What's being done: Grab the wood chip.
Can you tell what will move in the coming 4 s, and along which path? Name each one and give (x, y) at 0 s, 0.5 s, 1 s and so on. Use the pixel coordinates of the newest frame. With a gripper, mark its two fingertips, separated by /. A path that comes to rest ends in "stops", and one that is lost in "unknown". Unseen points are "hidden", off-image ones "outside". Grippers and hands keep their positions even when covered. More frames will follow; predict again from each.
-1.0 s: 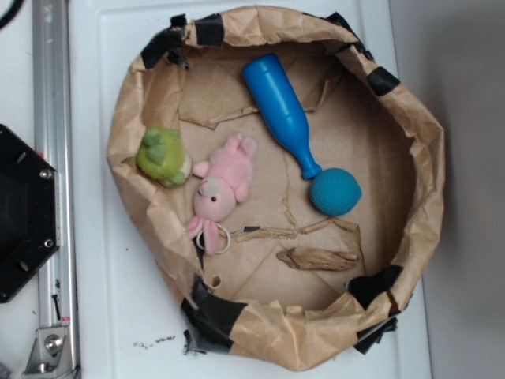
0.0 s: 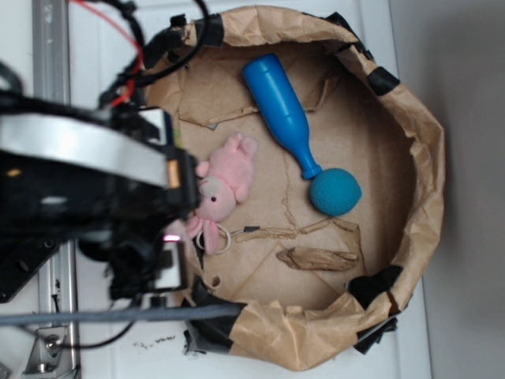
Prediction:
teal dimpled ball: (335, 192) (335, 192) (335, 192) (335, 192) (337, 192) (341, 192) (345, 193) (354, 193) (344, 193)
robot's right gripper: (164, 136)/(176, 230) (262, 135)/(270, 218) (262, 153)/(265, 231) (251, 92)/(264, 187) (284, 140)/(290, 218) (294, 210)/(289, 282) (318, 219)/(311, 286) (333, 228)/(329, 274) (314, 213)/(310, 250)

